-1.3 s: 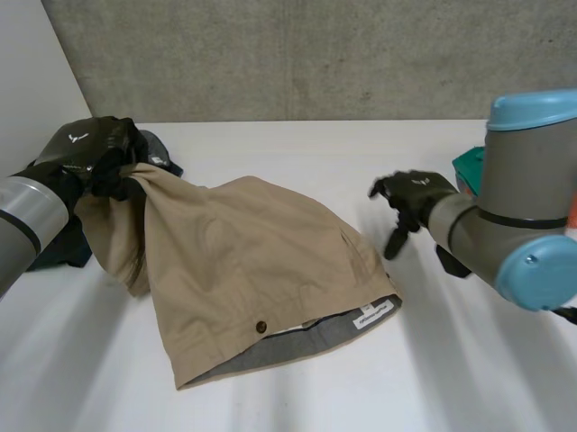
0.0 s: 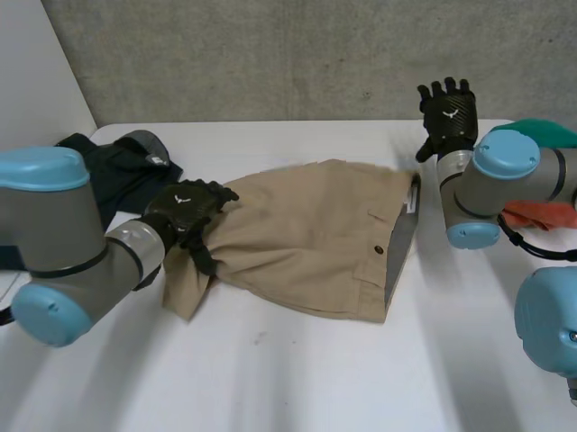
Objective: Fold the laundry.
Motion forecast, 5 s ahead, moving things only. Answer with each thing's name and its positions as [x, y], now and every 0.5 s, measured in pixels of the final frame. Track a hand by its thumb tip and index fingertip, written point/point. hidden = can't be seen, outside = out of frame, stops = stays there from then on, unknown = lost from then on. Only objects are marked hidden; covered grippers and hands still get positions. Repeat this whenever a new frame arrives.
khaki shorts: [298, 241] [296, 235] [294, 229] [288, 222] [263, 209] [252, 214] [250, 216] [245, 202] [288, 210] [327, 121] [322, 143]
left robot hand: [211, 271]/[237, 197] [191, 282]/[219, 216] [171, 293]/[201, 236] [152, 278]/[180, 230] [140, 157]/[149, 126] [155, 127]/[160, 103] [172, 125]/[178, 102] [163, 107]/[168, 85] [167, 151]/[174, 132] outside [206, 261]/[240, 203]
right robot hand: [420, 158]/[422, 87] [408, 200]/[402, 140] [396, 242]/[382, 192] [394, 262]/[375, 223] [433, 193]/[419, 168] [349, 257]/[343, 203] [268, 329]/[266, 259] [281, 295]/[278, 250] [384, 195]/[377, 168] outside [423, 242]/[397, 191]

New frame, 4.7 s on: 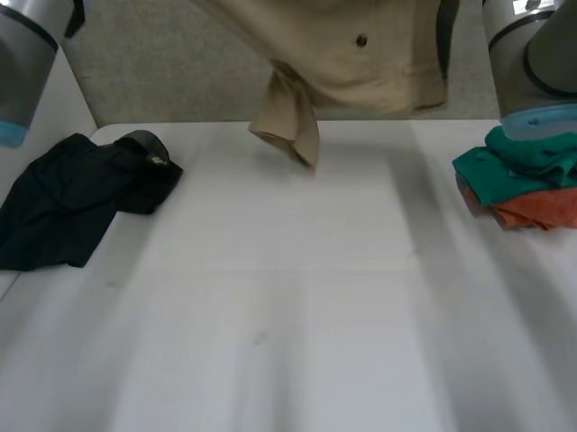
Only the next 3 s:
khaki shorts: [334, 56] [314, 201] [317, 205] [317, 205] [317, 203] [301, 244] [281, 259]
left robot hand: outside [206, 261]/[240, 203] [180, 272]/[217, 220] [203, 277]/[218, 253] [211, 264]/[226, 241] [192, 334]/[216, 316] [170, 309]/[190, 292]
right robot hand: outside [423, 242]/[397, 191] [444, 249]/[429, 190] [434, 279]/[417, 250] [428, 257]/[410, 236] [460, 308]/[445, 301] [436, 332]/[411, 286]

